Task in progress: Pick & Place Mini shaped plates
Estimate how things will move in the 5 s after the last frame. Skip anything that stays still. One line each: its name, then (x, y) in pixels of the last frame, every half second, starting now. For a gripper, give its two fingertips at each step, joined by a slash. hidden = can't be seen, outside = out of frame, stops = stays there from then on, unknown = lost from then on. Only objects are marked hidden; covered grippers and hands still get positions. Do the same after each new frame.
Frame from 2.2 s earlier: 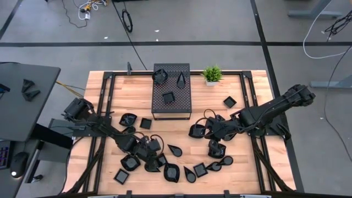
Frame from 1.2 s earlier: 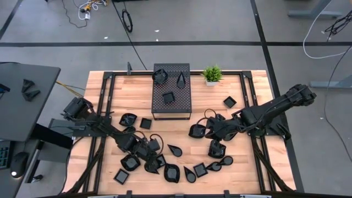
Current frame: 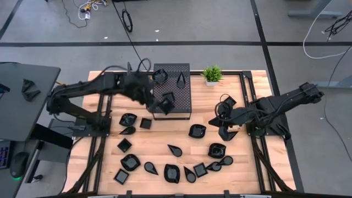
black square mini plate: (166, 106) (168, 96) (168, 96) (169, 97) (169, 97) (169, 97) (169, 97) (170, 98) (171, 99) stops
robot's left gripper: (160, 104)/(160, 104) (163, 92)/(163, 92) (165, 92)/(165, 92) (166, 91)/(166, 93) (166, 90)/(167, 92) (169, 89)/(169, 90) (171, 89)/(171, 89) (173, 89)/(173, 89) (157, 101)/(157, 101) (168, 95)/(168, 95) (165, 104)/(165, 104)
robot's right gripper: (208, 123)/(209, 122) (205, 113)/(205, 113) (203, 107)/(204, 106) (203, 103)/(204, 102) (203, 102)/(204, 102) (203, 101)/(203, 101) stops

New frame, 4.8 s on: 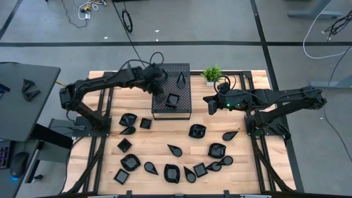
robot's left gripper: (163, 92)/(164, 93) (170, 111)/(170, 112) (175, 104)/(175, 104) (175, 98)/(175, 98) (176, 101)/(176, 101) (177, 100)/(177, 100) (178, 103)/(178, 104) (176, 98)/(176, 98) (175, 98)/(175, 98) (173, 96)/(173, 96) (172, 93)/(172, 93)

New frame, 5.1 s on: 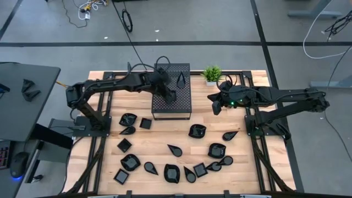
black teardrop mini plate: (230, 135) (230, 135) (230, 135) (230, 135) (230, 135) (227, 136) (223, 138) (221, 138) stops
robot's left gripper: (171, 92)/(172, 92) (170, 88)/(170, 88) (153, 90)/(153, 90) (155, 94)/(155, 94) (155, 95)/(155, 95) (156, 94)/(156, 94) (156, 94)/(156, 94) (156, 92)/(156, 92) (155, 96)/(155, 97) (157, 95)/(157, 95) (158, 94)/(158, 94)
robot's right gripper: (207, 97)/(208, 96) (206, 96)/(207, 96) (221, 126)/(222, 126) (232, 138)/(238, 139) (230, 138)/(234, 139) (228, 139)/(231, 139) (226, 138)/(227, 138) (222, 139)/(222, 139) (220, 139)/(221, 139) (221, 138)/(225, 138) (221, 137)/(223, 137)

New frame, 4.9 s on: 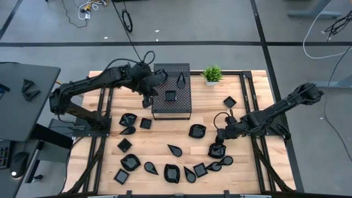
black teardrop mini plate: (220, 139) (218, 137) (210, 121) (195, 101) (180, 81) stops
robot's left gripper: (158, 94)/(158, 94) (157, 93)/(157, 93) (156, 92)/(156, 92) (153, 87)/(153, 87) (153, 86)/(153, 86) (153, 86)/(153, 86) (153, 86)/(153, 86) (152, 86)/(152, 86) (133, 99)/(133, 99) (124, 110)/(128, 113) (127, 111)/(131, 115)
robot's right gripper: (221, 138)/(224, 138) (221, 135)/(221, 135) (213, 119)/(213, 119) (195, 86)/(195, 86) (183, 79)/(183, 79) (185, 80)/(185, 80) (183, 78)/(185, 78) (186, 75)/(188, 74) (195, 83)/(197, 81) (202, 79)/(203, 76) (198, 75)/(200, 73)

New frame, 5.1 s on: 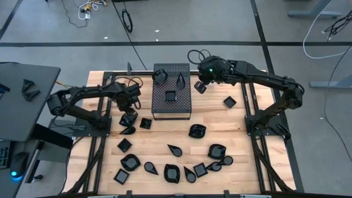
black leaf-shaped mini plate: (128, 119) (129, 119) (130, 120) (128, 109) (148, 87) (160, 73) (160, 74) (160, 75) stops
robot's left gripper: (127, 112)/(131, 116) (126, 114)/(130, 118) (126, 117)/(126, 117) (123, 106)/(123, 106) (150, 74)/(151, 75) (154, 75)/(154, 75) (152, 74)/(153, 74) (152, 74)/(153, 74) (152, 74)/(153, 75) (151, 71)/(153, 72) (134, 71)/(136, 73)
robot's right gripper: (198, 75)/(199, 73) (197, 75)/(199, 72) (197, 75)/(199, 72) (197, 74)/(198, 72) (194, 72)/(196, 70) (194, 73)/(196, 70) (193, 72)/(195, 69) (193, 72)/(195, 69) (193, 72)/(195, 69) (193, 72)/(195, 69) (184, 90)/(185, 89)

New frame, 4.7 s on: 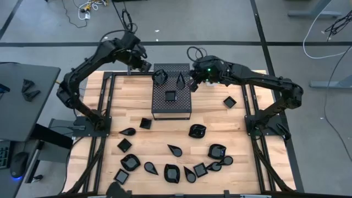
black square mini plate: (146, 123) (146, 123) (146, 123) (146, 123) (145, 124) (144, 125) (148, 121) (158, 109) (168, 97) stops
robot's left gripper: (147, 68)/(149, 69) (131, 82)/(133, 84) (142, 115)/(141, 118) (142, 126)/(141, 129) (146, 126)/(144, 130) (145, 129)/(144, 131) (139, 126)/(139, 126) (151, 112)/(151, 113) (167, 102)/(167, 102) (168, 99)/(168, 99) (170, 100)/(170, 101)
robot's right gripper: (188, 74)/(189, 72) (185, 95)/(186, 93) (182, 83)/(183, 82) (187, 76)/(188, 74) (187, 76)/(188, 74) (187, 76)/(188, 74) (187, 76)/(188, 74) (187, 76)/(189, 74) (197, 70)/(198, 68) (200, 72)/(201, 71) (199, 72)/(201, 70)

